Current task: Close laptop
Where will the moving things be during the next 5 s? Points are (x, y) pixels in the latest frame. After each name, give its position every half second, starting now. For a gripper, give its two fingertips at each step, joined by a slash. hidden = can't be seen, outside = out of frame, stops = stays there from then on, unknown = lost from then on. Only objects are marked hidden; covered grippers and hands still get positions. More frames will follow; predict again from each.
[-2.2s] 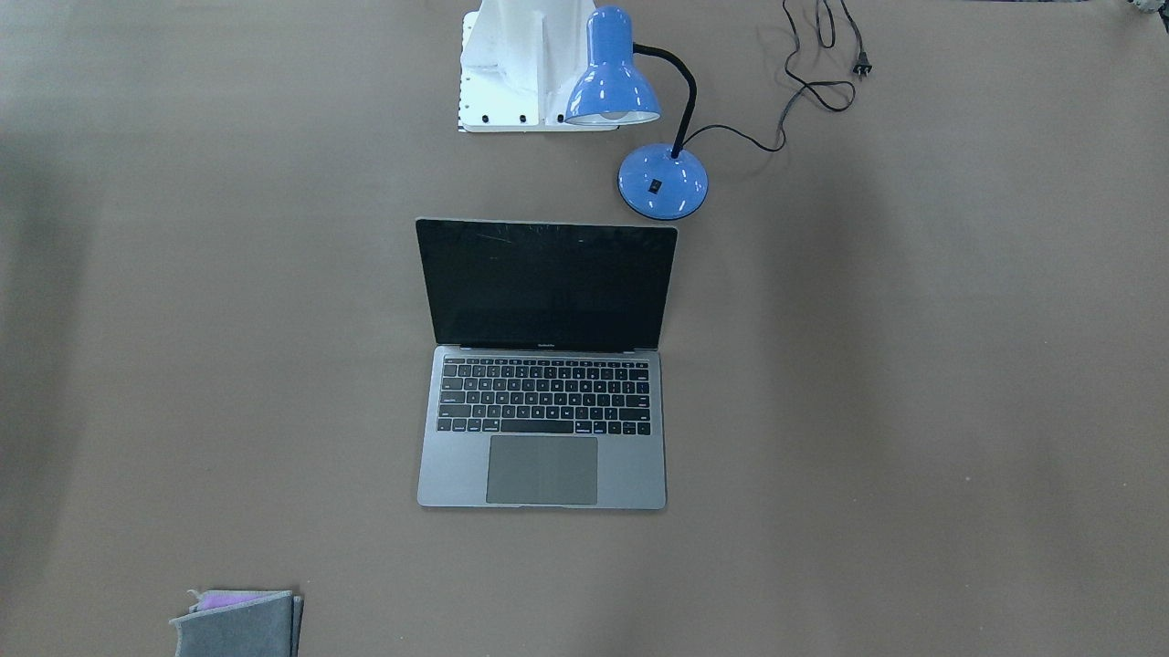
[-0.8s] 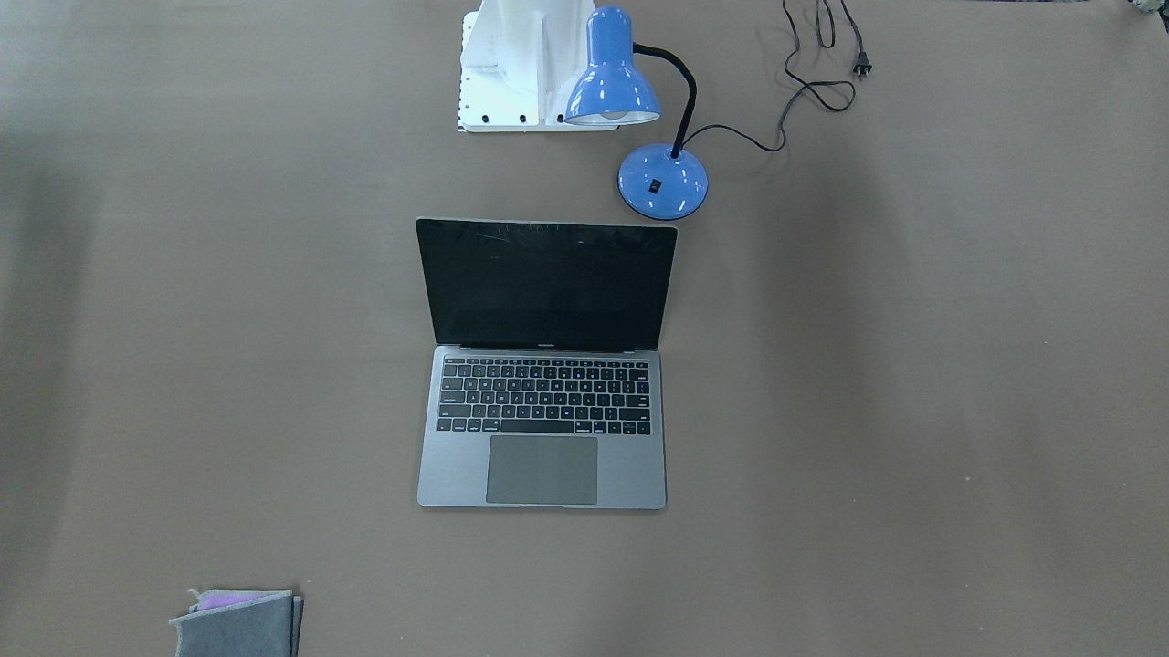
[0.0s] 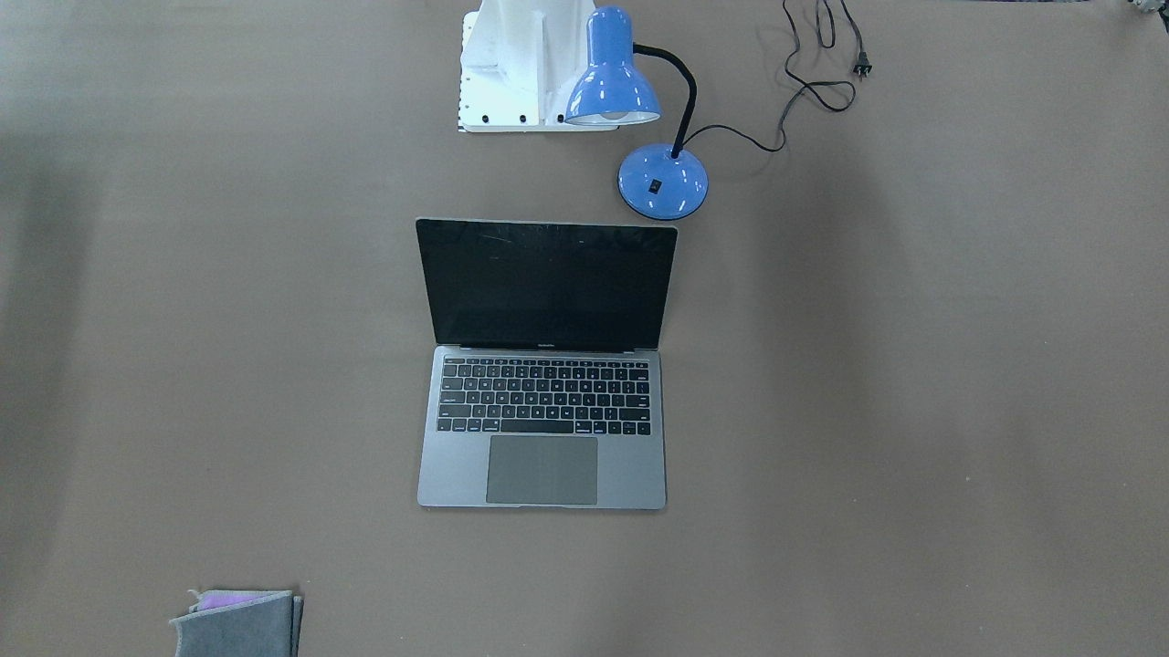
robot's left gripper: outside outside (1155, 237)/(1089, 234) (896, 226)/(883, 226) (779, 219)/(779, 219) (710, 209)/(710, 209) (685, 218)/(685, 218) (671, 217)/(671, 217) (659, 228)/(659, 228) (654, 242)/(654, 242) (656, 257)/(656, 257)
robot's right gripper: outside outside outside (176, 188)/(140, 198) (342, 169)/(342, 169) (405, 167)/(405, 167) (417, 181)/(417, 181) (420, 194)/(420, 194) (423, 206)/(423, 206) (425, 215)/(425, 215) (428, 227)/(428, 227)

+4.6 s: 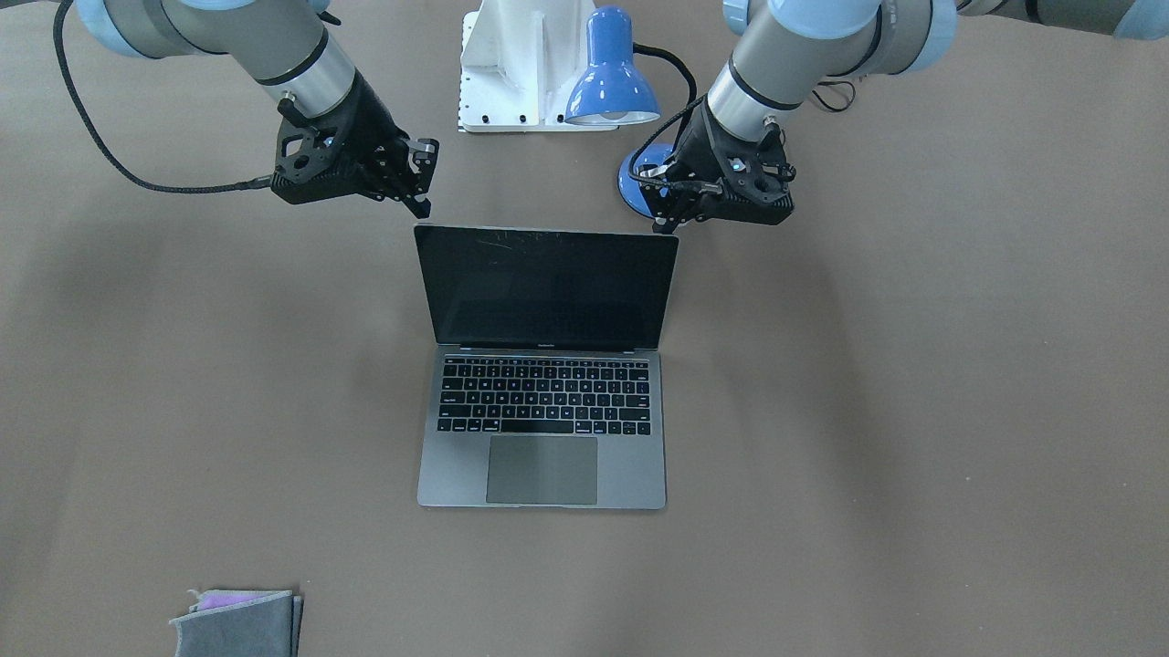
silver laptop: (544, 367) (544, 378) (544, 390) (543, 407) (543, 424) stops
robot's left gripper: (655, 245)/(655, 245) (656, 261)/(656, 261) (642, 291)/(642, 291) (647, 347)/(647, 347) (653, 405)/(653, 405) (662, 446)/(662, 446) (665, 471)/(665, 471) (664, 479)/(664, 479) (766, 454)/(766, 454) (1054, 347)/(1054, 347) outside
robot's right gripper: (426, 216)/(426, 216) (428, 235)/(428, 235) (419, 270)/(419, 270) (429, 314)/(429, 314) (454, 404)/(454, 404) (462, 453)/(462, 453) (460, 471)/(460, 471) (463, 463)/(463, 463) (361, 468)/(361, 468) (67, 406)/(67, 406) outside

